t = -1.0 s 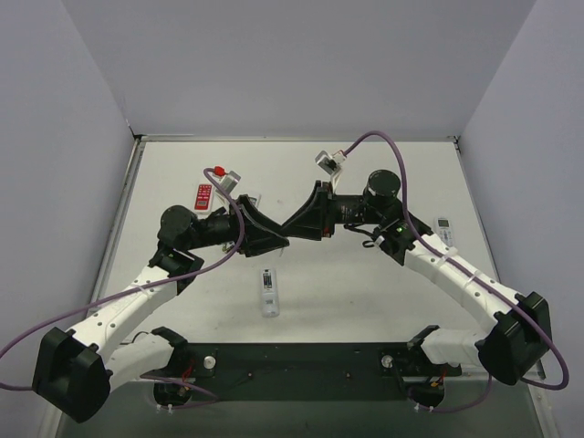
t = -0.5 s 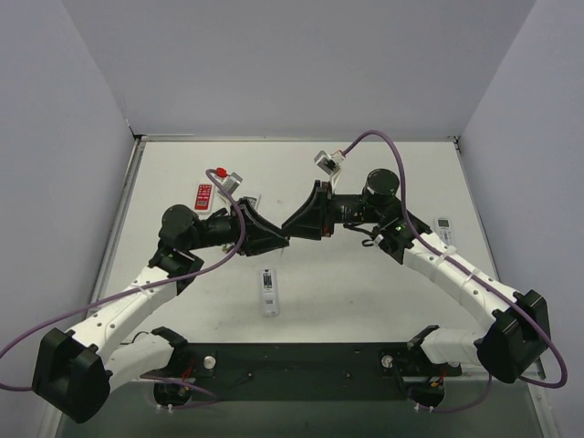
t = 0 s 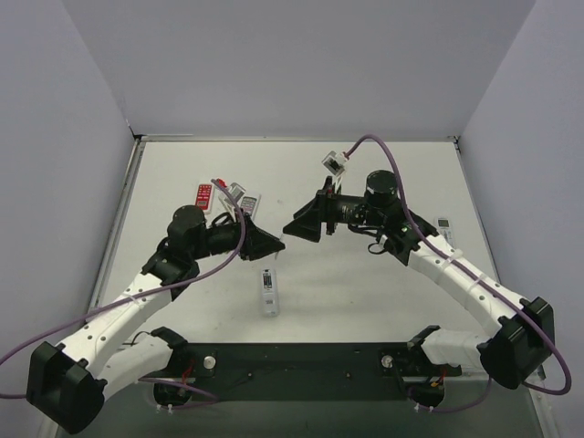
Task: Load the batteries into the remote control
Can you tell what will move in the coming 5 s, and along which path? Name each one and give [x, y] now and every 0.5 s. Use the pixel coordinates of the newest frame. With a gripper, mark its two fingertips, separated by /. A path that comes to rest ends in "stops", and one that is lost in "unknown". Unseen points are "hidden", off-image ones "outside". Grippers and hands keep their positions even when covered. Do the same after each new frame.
white battery cover: [278, 247] [271, 259] hidden hidden hidden hidden hidden hidden hidden hidden hidden
robot's left gripper: [280, 241]/[284, 244] [259, 261]/[268, 260] [257, 270]/[267, 269] [258, 276]/[267, 276] [260, 273]/[269, 272] [263, 273]/[272, 273] [259, 275]/[269, 275] [261, 276]/[270, 276] stops
robot's right gripper: [284, 228]/[294, 215] [308, 235]/[332, 225] [311, 243]/[335, 235] [309, 248]/[333, 240] stops

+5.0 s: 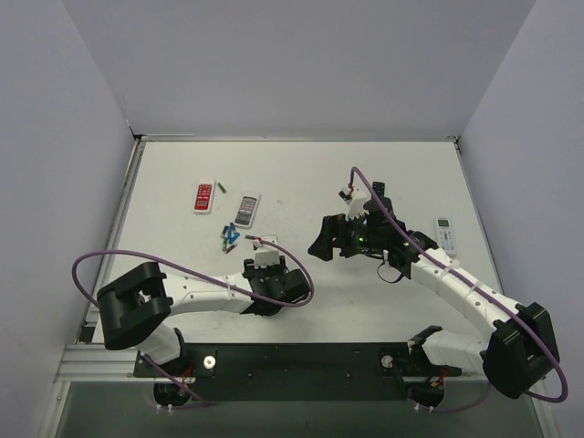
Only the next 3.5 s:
robot's left gripper: [257, 277]/[275, 276] [259, 268]/[260, 267] [262, 272]/[262, 272] [264, 273]/[264, 273] [265, 272]/[265, 272] [215, 230]/[234, 221] [117, 233]/[147, 213] [63, 244]/[92, 217]
robot's right gripper: [310, 250]/[332, 243] [310, 250]/[332, 243] [311, 249]/[333, 243] [314, 253]/[336, 247] [323, 253]/[347, 247] [355, 231]/[388, 228] [415, 215]/[455, 226] [430, 207]/[473, 219]

